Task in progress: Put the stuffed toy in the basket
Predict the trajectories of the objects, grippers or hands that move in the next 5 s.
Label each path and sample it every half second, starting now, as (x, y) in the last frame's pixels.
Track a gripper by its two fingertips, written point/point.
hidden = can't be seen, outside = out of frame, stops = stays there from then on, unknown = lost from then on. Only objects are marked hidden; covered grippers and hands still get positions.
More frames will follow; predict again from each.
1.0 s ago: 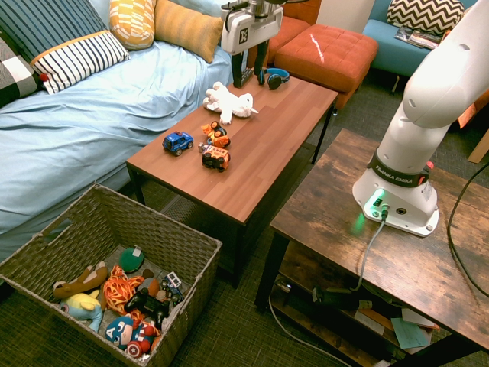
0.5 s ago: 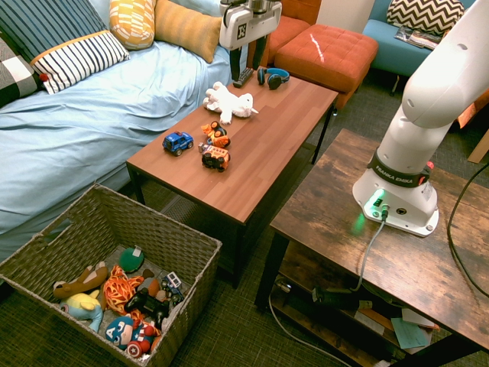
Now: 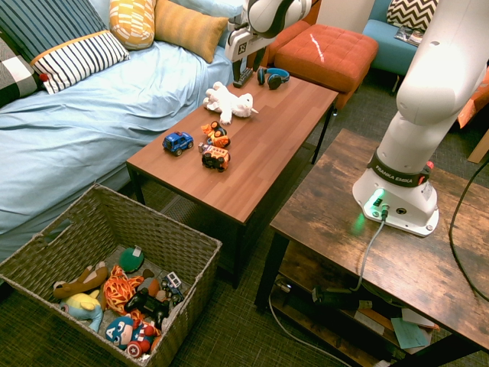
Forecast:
white stuffed unicorn: (229, 103) (229, 103) (229, 104) (230, 105) (231, 105) (229, 103) (211, 83) (162, 72) (111, 127) (105, 191) (109, 202)
gripper: (253, 71)/(237, 80) (242, 77)/(228, 87) (237, 92)/(224, 101) (238, 101)/(225, 109) (240, 106)/(229, 113) (238, 106)/(232, 110) (220, 84)/(218, 85) (170, 74)/(167, 75) (122, 122)/(119, 125) (115, 187)/(112, 191) (120, 206)/(117, 210)

